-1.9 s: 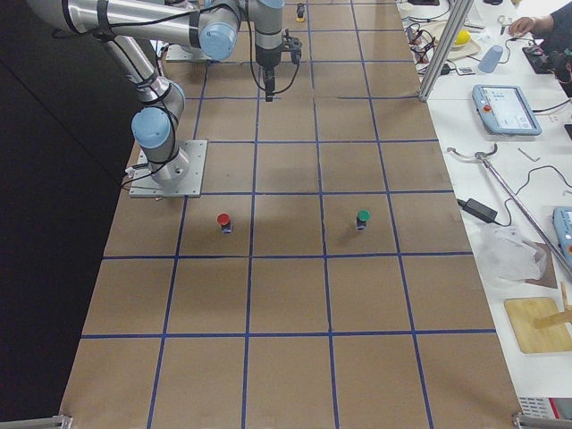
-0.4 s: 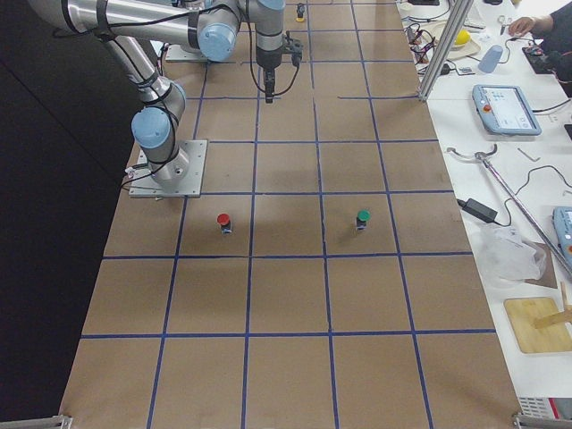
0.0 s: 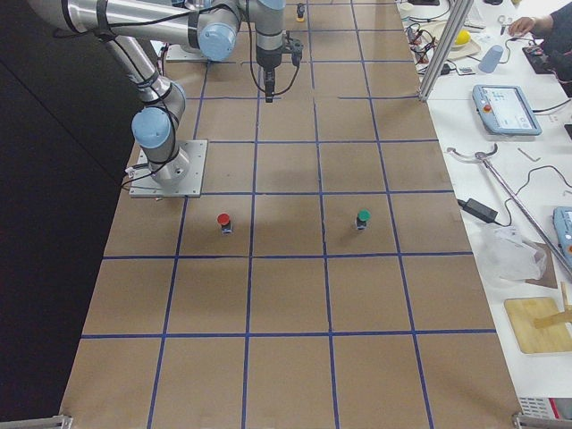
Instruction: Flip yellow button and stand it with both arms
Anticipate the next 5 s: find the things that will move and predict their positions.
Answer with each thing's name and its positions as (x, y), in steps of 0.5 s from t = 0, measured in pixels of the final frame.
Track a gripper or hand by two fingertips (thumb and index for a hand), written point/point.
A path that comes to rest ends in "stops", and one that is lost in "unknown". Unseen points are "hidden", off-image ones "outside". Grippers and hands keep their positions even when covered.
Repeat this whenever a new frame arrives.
yellow push button: (300, 13) (300, 13) (300, 13) (297, 14) (295, 16) (293, 20) (291, 21) (291, 13) hidden hidden hidden
robot's left gripper: outside/(298, 6) (306, 6)/(297, 13) (306, 9)/(298, 14) (305, 8)/(301, 11) (302, 9)/(298, 12) (297, 20)/(295, 19) (293, 20)/(293, 15) (293, 12)/(294, 2) (295, 8)/outside stops
robot's right gripper: (268, 82)/(269, 101) (267, 83)/(267, 101) (263, 82)/(263, 100) (262, 82)/(262, 101) (260, 85)/(260, 103) (260, 85)/(260, 103) (260, 84)/(260, 102) (268, 80)/(262, 98) (289, 48)/(274, 67) (301, 29)/(281, 47) (310, 25)/(286, 37)

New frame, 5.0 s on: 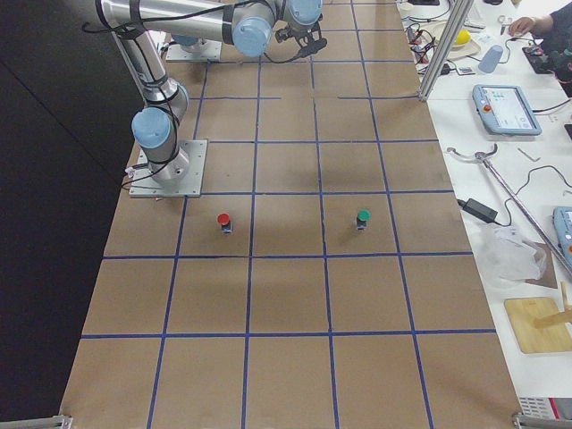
yellow push button: hidden hidden hidden hidden hidden hidden hidden hidden hidden (280, 79) (278, 125)
robot's left gripper: (295, 8)/outside (295, 8)/outside (295, 8)/outside (295, 9)/outside (295, 9)/outside (295, 8)/outside (295, 8)/outside (294, 13)/outside (295, 19)/outside (298, 22)/(300, 12) (302, 4)/(302, 6)
robot's right gripper: (310, 25)/(286, 37) (311, 14)/(286, 24) (309, 13)/(285, 22) (309, 11)/(284, 19) (307, 9)/(283, 16) (303, 10)/(284, 15) (299, 10)/(288, 14) (302, 13)/(291, 16) (303, 38)/(293, 42) (289, 76)/(283, 85) (284, 121)/(283, 132)

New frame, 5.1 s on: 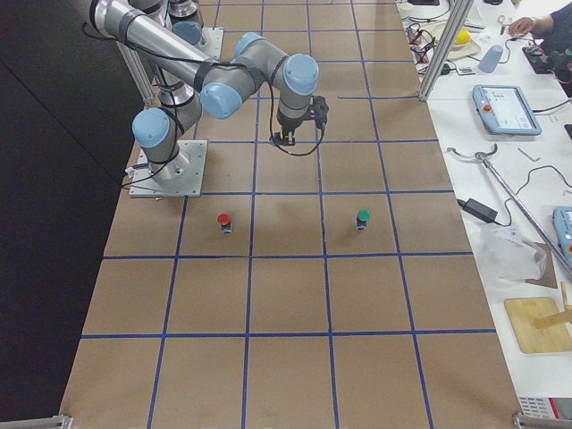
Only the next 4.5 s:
yellow push button: (278, 138) (286, 175) (293, 205) (294, 211) (294, 213) stops
human hand: (517, 35)/(509, 32) (517, 35)/(509, 32) (516, 35)/(509, 32) (516, 32)/(509, 28) (516, 23)/(509, 20) (516, 14)/(510, 11) (516, 11)/(510, 8) (516, 11)/(509, 7) (511, 18)/(505, 13) (509, 21)/(503, 16)
robot's left gripper: outside/(303, 0) outside stops
robot's right gripper: (284, 133)/(285, 144) (288, 170)/(296, 179) (293, 196)/(303, 201) (292, 203)/(303, 207) (289, 207)/(302, 211) (282, 192)/(304, 207) (275, 167)/(282, 190) (280, 129)/(272, 151) (283, 92)/(276, 110) (291, 69)/(288, 86)

